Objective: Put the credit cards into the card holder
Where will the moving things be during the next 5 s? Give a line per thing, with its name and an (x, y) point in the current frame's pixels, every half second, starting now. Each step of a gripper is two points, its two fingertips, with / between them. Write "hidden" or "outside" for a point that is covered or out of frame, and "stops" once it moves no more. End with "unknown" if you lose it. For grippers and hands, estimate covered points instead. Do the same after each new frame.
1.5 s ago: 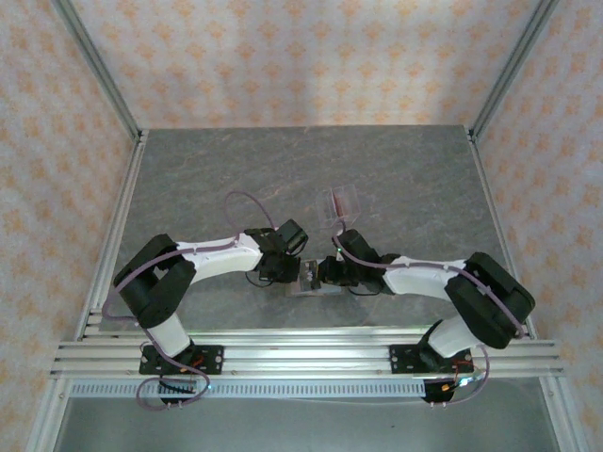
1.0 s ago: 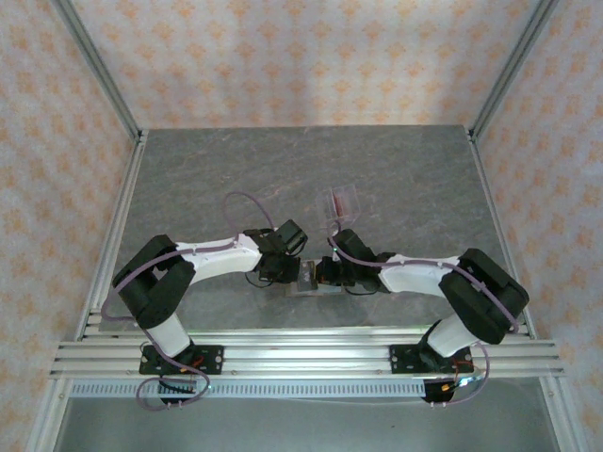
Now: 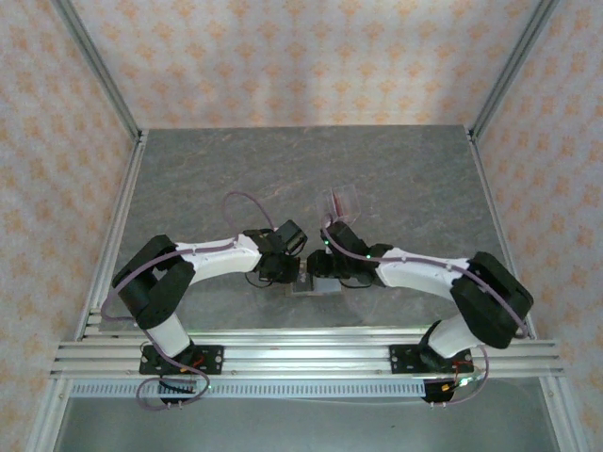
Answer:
robot's left gripper: (288, 277)/(288, 277) (288, 277)/(288, 277) (288, 277)/(288, 277) (288, 277)/(288, 277) (289, 277)/(289, 277) (289, 277)/(289, 277) (289, 277)/(289, 277) (288, 277)/(288, 277) (283, 273)/(283, 273) (273, 278)/(276, 278) (264, 275)/(282, 275)
robot's right gripper: (310, 265)/(316, 266) (322, 263)/(330, 262) (325, 267)/(332, 266) (326, 266)/(326, 266) (320, 268)/(321, 268) (301, 261)/(308, 262) (300, 262)/(309, 264) (296, 262)/(307, 266) (287, 258)/(298, 262) (280, 234)/(291, 238) (295, 258)/(297, 258)

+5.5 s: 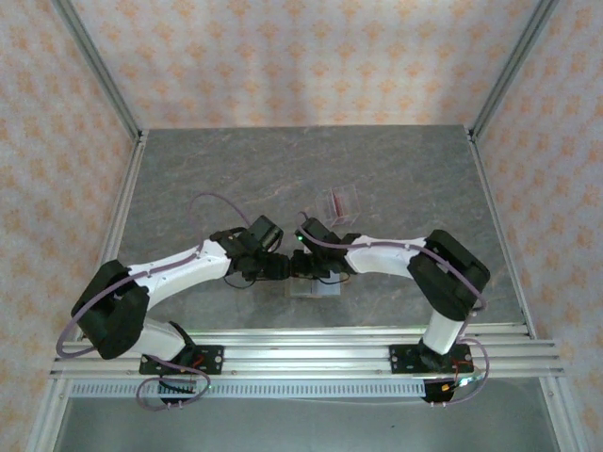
pale pink credit card: (334, 204) (334, 204) (334, 204) (334, 204) (334, 204) (334, 204) (333, 203) (332, 202) (333, 195) (332, 211) (326, 250)
robot's left gripper: (266, 273)/(285, 272) (270, 271)/(289, 271) (281, 268)/(299, 270) (283, 269)/(301, 270) (283, 269)/(301, 271) (283, 270)/(301, 272) (283, 270)/(301, 272) (283, 270)/(301, 272) (283, 270)/(301, 272) (282, 267)/(300, 269) (277, 269)/(295, 271)
robot's right gripper: (292, 271)/(297, 272) (324, 191)/(330, 191) (325, 183)/(330, 182) (329, 184)/(333, 183) (329, 187)/(333, 185) (330, 186)/(332, 185) (330, 184)/(330, 184) (329, 184)/(329, 184) (329, 174)/(329, 174) (334, 187)/(334, 187) (331, 237)/(331, 237)

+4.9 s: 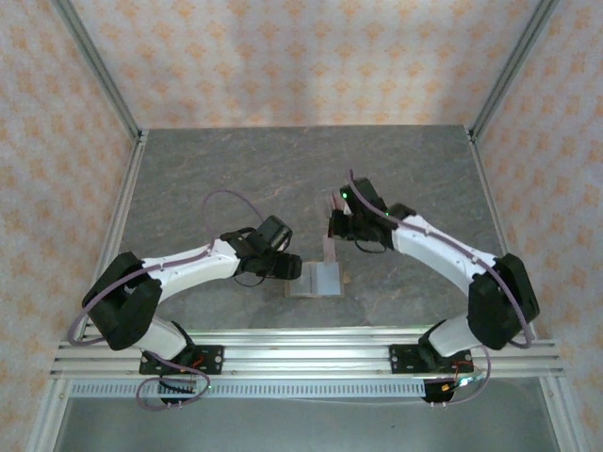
pale pink credit card: (329, 247) (316, 262) (317, 263) (318, 264) (318, 264) (318, 264) (317, 268) (316, 273) (315, 275) stops
robot's right gripper: (332, 227)/(332, 227) (322, 241)/(322, 241) (322, 244)/(322, 244) (324, 243)/(324, 243) (323, 245)/(323, 245) (325, 244)/(325, 244) (325, 248)/(325, 248) (326, 255)/(326, 255) (326, 259)/(326, 259) (323, 259)/(323, 259) (320, 260)/(320, 260)

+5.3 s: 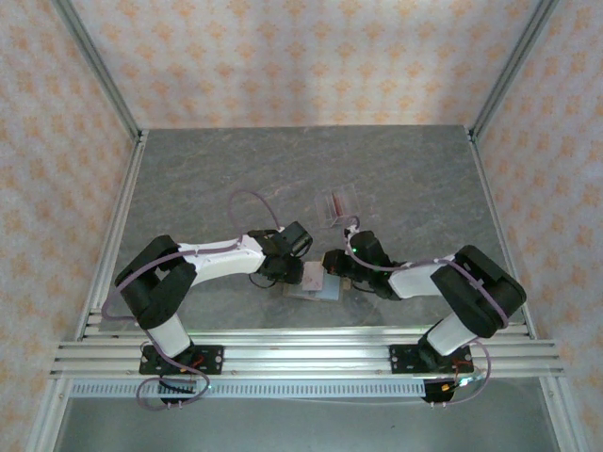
robot's right gripper: (324, 259)/(324, 259) (320, 262)/(320, 262) (318, 265)/(318, 265) (318, 261)/(325, 263) (326, 279)/(327, 279) (333, 296)/(333, 296) (347, 287)/(347, 287) (330, 275)/(330, 275) (327, 277)/(327, 277) (328, 280)/(328, 280) (323, 280)/(323, 280)

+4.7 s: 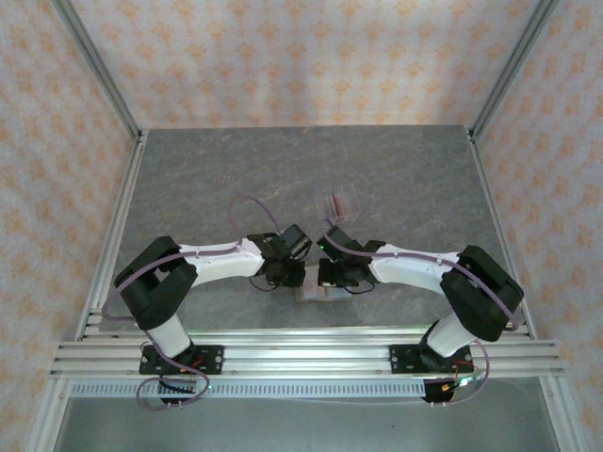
robot's left gripper: (295, 280)/(298, 281) (295, 281)/(298, 281) (295, 280)/(298, 281) (295, 281)/(298, 281) (295, 281)/(298, 281) (295, 281)/(298, 281) (295, 281)/(299, 281) (295, 281)/(298, 281) (286, 282)/(292, 282) (276, 281)/(285, 282) (256, 281)/(278, 282)
robot's right gripper: (325, 279)/(325, 279) (323, 280)/(323, 280) (335, 261)/(341, 261) (336, 268)/(344, 268) (336, 268)/(336, 268) (333, 263)/(333, 263) (312, 264)/(318, 264) (306, 267)/(315, 270) (297, 263)/(306, 268) (288, 258)/(298, 263) (309, 234)/(319, 237)

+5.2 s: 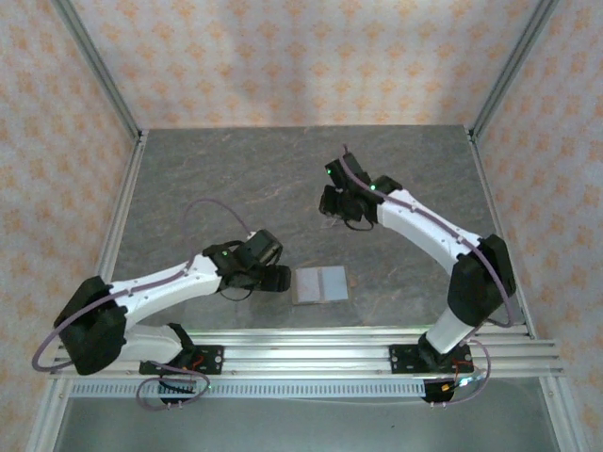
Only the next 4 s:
red credit card: hidden (337, 204) (337, 204) (337, 203) (344, 208) (341, 238) (335, 256) (330, 262) (324, 268)
robot's left gripper: (260, 278)/(285, 280) (276, 274)/(297, 277) (278, 276)/(298, 279) (278, 276)/(298, 278) (279, 273)/(299, 276) (289, 278)/(306, 281) stops
robot's right gripper: (325, 206)/(333, 209) (329, 198)/(336, 198) (332, 199)/(338, 199) (337, 201)/(337, 201) (350, 192)/(350, 192) (344, 240)/(344, 240) (335, 261)/(335, 261) (327, 263)/(327, 263) (327, 266)/(327, 266)

